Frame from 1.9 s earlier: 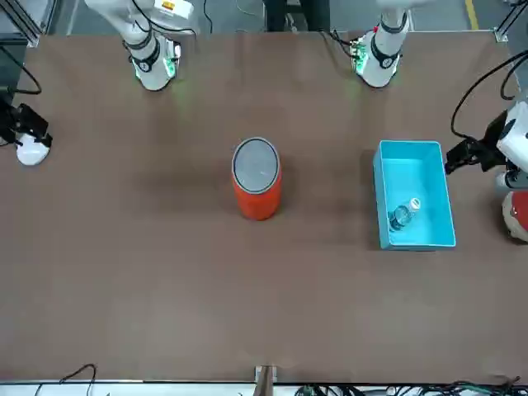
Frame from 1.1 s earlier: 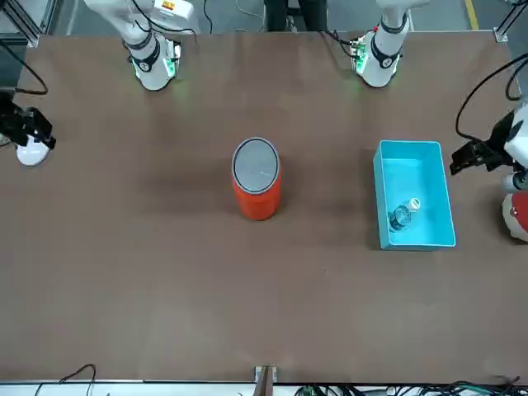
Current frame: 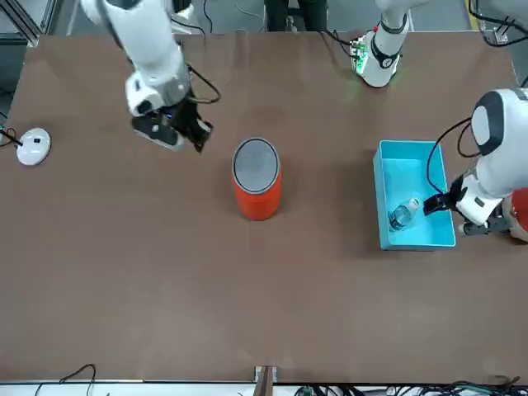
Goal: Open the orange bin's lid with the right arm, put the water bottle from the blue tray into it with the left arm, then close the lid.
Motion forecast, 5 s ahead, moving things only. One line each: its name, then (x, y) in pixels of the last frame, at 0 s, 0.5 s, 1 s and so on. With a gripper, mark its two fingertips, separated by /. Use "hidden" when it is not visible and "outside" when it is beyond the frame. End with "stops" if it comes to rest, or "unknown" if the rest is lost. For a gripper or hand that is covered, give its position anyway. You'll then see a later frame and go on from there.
clear water bottle: (404, 215) (404, 215) (404, 215) (404, 215) (409, 211) (421, 201) (429, 192) (392, 185) (339, 158) (283, 150) (266, 160)
left gripper: (199, 153)/(203, 148) (252, 151)/(257, 148) (259, 162)/(264, 158) (262, 168)/(267, 165) (263, 170)/(267, 167) (263, 170)/(268, 167) (263, 168)/(268, 165) (246, 156)/(251, 152) (178, 156)/(183, 151) (117, 159)/(120, 154) (100, 160)/(104, 154)
right gripper: (423, 207)/(426, 215) (408, 205)/(412, 213) (405, 203)/(409, 212) (406, 204)/(410, 211) (413, 201)/(417, 207) (425, 190)/(430, 196) (434, 180)/(438, 186) (397, 171)/(402, 176) (341, 143)/(347, 148) (284, 134)/(290, 138) (264, 146)/(270, 149)

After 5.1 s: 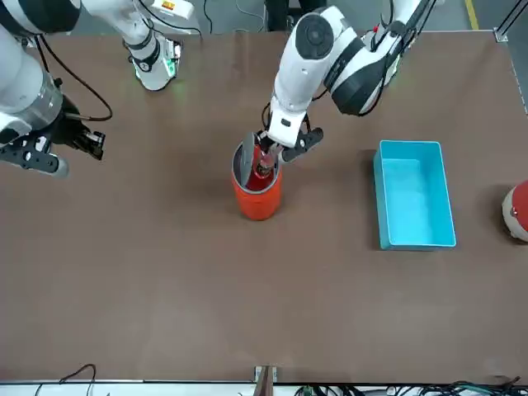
left gripper: (99, 160)/(102, 154) (103, 160)/(106, 154) (118, 158)/(122, 153) (174, 155)/(178, 151) (220, 154)/(224, 150) (238, 158)/(243, 154) (251, 162)/(256, 158) (258, 165)/(263, 161) stops
right gripper: (262, 148)/(268, 152) (268, 160)/(273, 166) (299, 181)/(304, 188) (370, 192)/(376, 201) (421, 180)/(425, 190) (432, 171)/(436, 180) (445, 170)/(448, 179) (450, 172)/(453, 181) stops

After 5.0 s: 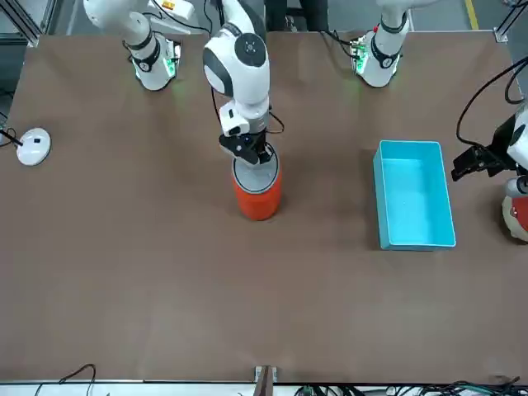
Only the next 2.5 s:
left gripper: (260, 163)/(265, 160) (224, 163)/(229, 158) (162, 169)/(167, 164) (100, 175)/(104, 169) (69, 165)/(73, 159) (49, 158)/(53, 152)

